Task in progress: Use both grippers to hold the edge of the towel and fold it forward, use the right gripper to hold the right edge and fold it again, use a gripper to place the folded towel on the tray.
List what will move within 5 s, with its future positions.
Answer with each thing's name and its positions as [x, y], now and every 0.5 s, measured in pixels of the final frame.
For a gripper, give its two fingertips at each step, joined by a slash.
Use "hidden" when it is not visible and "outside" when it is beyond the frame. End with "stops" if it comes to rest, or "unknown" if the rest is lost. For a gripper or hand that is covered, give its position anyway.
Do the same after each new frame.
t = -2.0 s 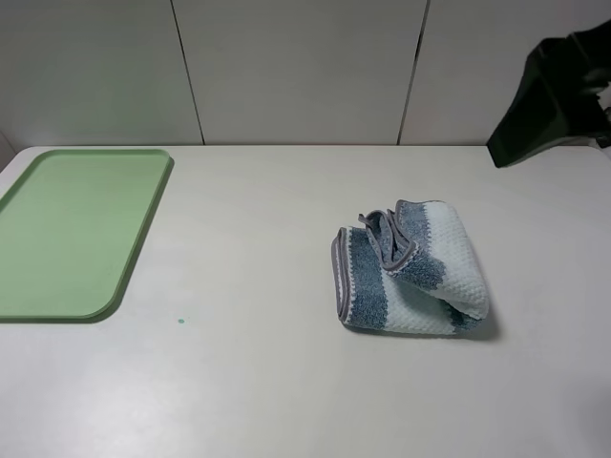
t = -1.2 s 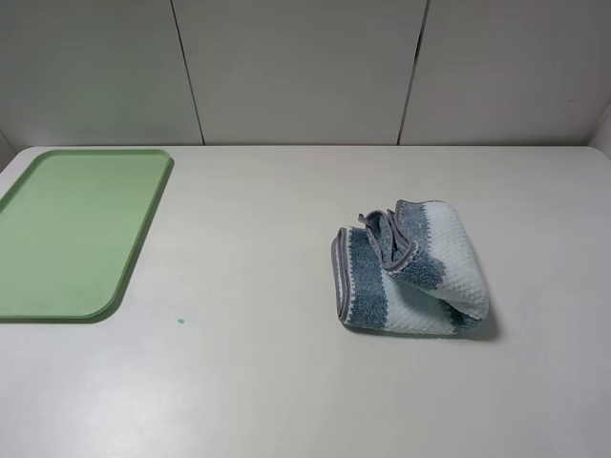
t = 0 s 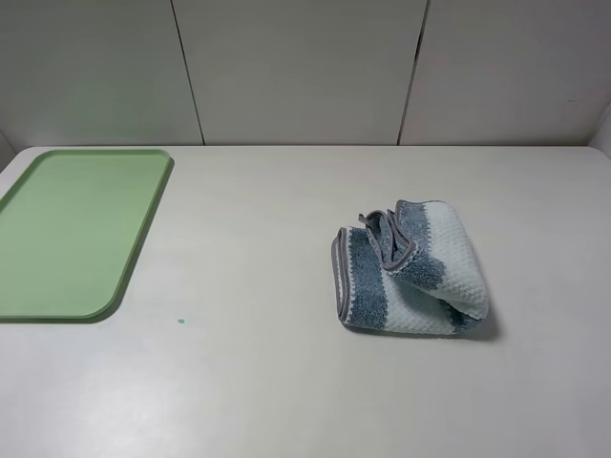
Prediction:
left gripper: outside outside outside outside outside outside outside [140, 168]/[222, 167] [258, 182]/[344, 179] [329, 208]/[418, 207] [349, 238]/[435, 238]

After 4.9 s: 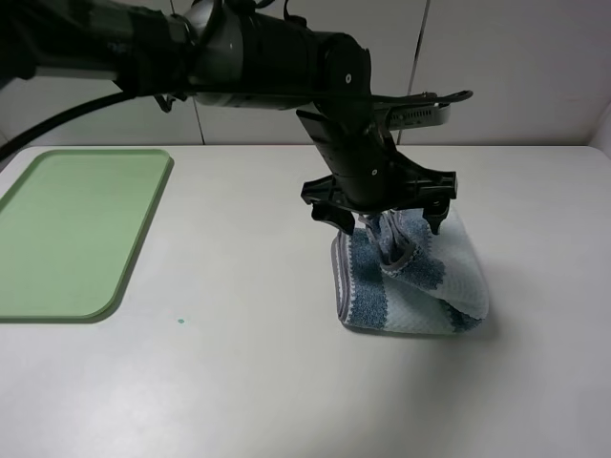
blue and white striped towel: [410, 270] [410, 270] [407, 269] [410, 269] [412, 268] [415, 268] [414, 268] [407, 269] [376, 255] [327, 232] [269, 208]
left gripper: [350, 234]/[436, 234] [343, 258]/[425, 259] [324, 262]/[406, 273] [336, 271]/[405, 279] [349, 281]/[404, 284] [361, 290]/[404, 290] [372, 289]/[394, 289] [369, 284]/[384, 285] [344, 254]/[358, 256] [298, 223]/[313, 225] [241, 201]/[256, 203]

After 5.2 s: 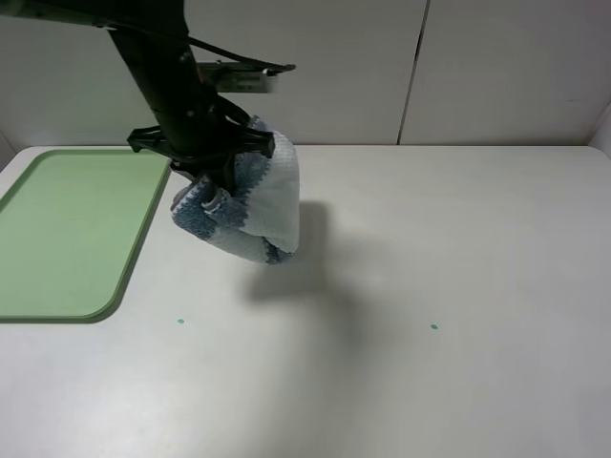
blue and white striped towel: [241, 196] [167, 194] [120, 194] [85, 207] [66, 232] [62, 233] [60, 236] [58, 241] stops
left gripper: [213, 190]/[228, 193] [137, 190]/[153, 193] [90, 191]/[106, 194] [53, 209]/[70, 212] [30, 244]/[47, 246] [11, 245]/[50, 246] [3, 231]/[48, 232] [0, 208]/[41, 209] outside outside outside

